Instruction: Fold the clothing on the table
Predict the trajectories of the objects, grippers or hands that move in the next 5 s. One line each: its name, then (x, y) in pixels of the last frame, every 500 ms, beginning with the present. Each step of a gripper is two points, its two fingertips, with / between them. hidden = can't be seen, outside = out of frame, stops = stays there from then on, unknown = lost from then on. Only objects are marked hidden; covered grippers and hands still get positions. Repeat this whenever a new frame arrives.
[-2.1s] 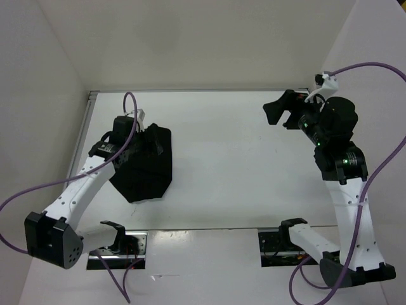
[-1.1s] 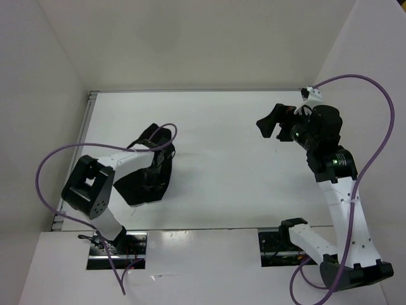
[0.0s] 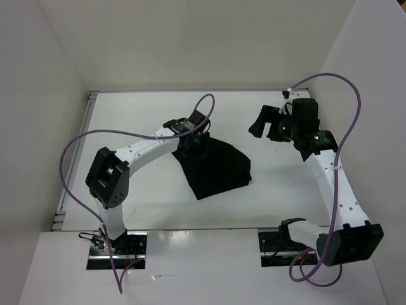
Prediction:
black cloth garment: (213, 165) (213, 165) (213, 165) (212, 162) (211, 158) (206, 169) (205, 172) (205, 172) (206, 171) (212, 153) (212, 122)
robot's left gripper: (196, 158)/(206, 159) (192, 176)/(199, 176) (191, 179)/(200, 179) (199, 172)/(199, 172) (211, 130)/(211, 130) (176, 191)/(176, 191) (176, 192)/(176, 192) (176, 192)/(176, 192) (176, 192)/(176, 192) (181, 172)/(181, 172) (172, 75)/(172, 75)
robot's right gripper: (250, 129)/(269, 132) (246, 132)/(264, 136) (245, 133)/(263, 136) (245, 133)/(263, 136) (245, 135)/(262, 139) (242, 142)/(257, 146) (242, 165)/(247, 167) (236, 166)/(241, 169) (234, 168)/(234, 168) (247, 147)/(247, 147) (253, 71)/(253, 71)

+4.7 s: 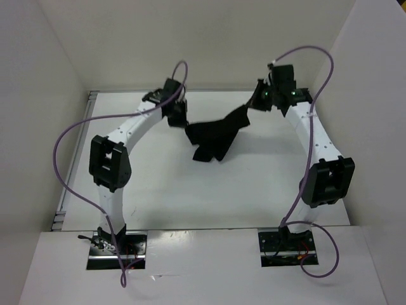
black cloth garment: (218, 134) (207, 113) (210, 132) (214, 151) (215, 156) (215, 156) (216, 157) (217, 157) (219, 132) (216, 152) (216, 160)
robot's left gripper: (186, 127)/(186, 127) (173, 116)/(173, 116) (160, 170)/(172, 167) (168, 167)/(180, 164) (171, 181)/(181, 178) (181, 185)/(183, 185) (184, 185)/(184, 185) (183, 185)/(183, 185) (190, 157)/(190, 157) (175, 176)/(175, 176) (179, 167)/(179, 167)
robot's right gripper: (247, 106)/(247, 106) (248, 107)/(248, 107) (249, 152)/(253, 154) (239, 165)/(245, 168) (245, 177)/(251, 180) (246, 180)/(252, 183) (245, 187)/(251, 191) (241, 194)/(241, 194) (247, 160)/(247, 160) (243, 182)/(243, 182) (251, 181)/(251, 181)

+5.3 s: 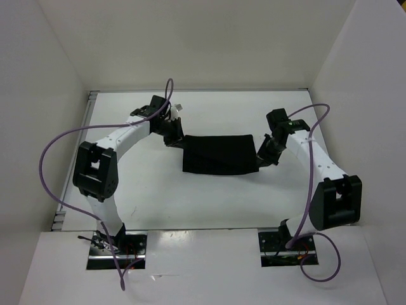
black cloth garment: (220, 155) (220, 153) (220, 152) (223, 151) (224, 150) (222, 149) (213, 148) (207, 147) stops
robot's left gripper: (188, 148)/(188, 148) (188, 145)/(188, 145) (187, 143)/(188, 143) (173, 123)/(177, 120) (205, 150)/(205, 150) (197, 160)/(197, 160) (182, 151)/(182, 151) (178, 150)/(178, 150) (177, 150)/(177, 150) (197, 150)/(197, 150) (204, 162)/(204, 162)
robot's right gripper: (258, 166)/(258, 166) (255, 153)/(255, 153) (252, 147)/(252, 147) (254, 112)/(259, 117) (244, 131)/(249, 134) (240, 136)/(245, 139) (243, 133)/(253, 136) (238, 146)/(247, 150) (235, 151)/(235, 151) stops

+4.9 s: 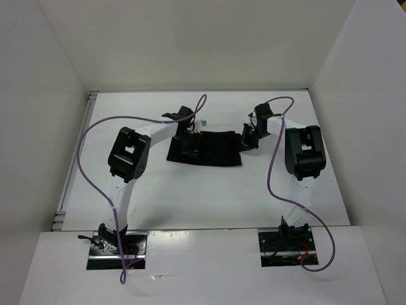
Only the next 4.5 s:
black cloth garment: (205, 148) (210, 156) (209, 151) (204, 153) (200, 154) (197, 153) (195, 154) (195, 154) (195, 155) (192, 154)
robot's left gripper: (202, 161)/(202, 161) (219, 171)/(219, 171) (177, 142)/(180, 141) (177, 162)/(177, 162) (182, 161)/(183, 161) (183, 162)/(183, 162) (166, 154)/(167, 153) (179, 132)/(179, 132) (182, 148)/(182, 148) (177, 142)/(184, 139)
robot's right gripper: (236, 151)/(236, 151) (234, 136)/(234, 136) (230, 135)/(230, 135) (219, 136)/(219, 136) (194, 147)/(194, 147) (183, 150)/(183, 150) (174, 145)/(180, 146) (183, 152)/(183, 152) (183, 170)/(183, 170) (185, 166)/(186, 166)

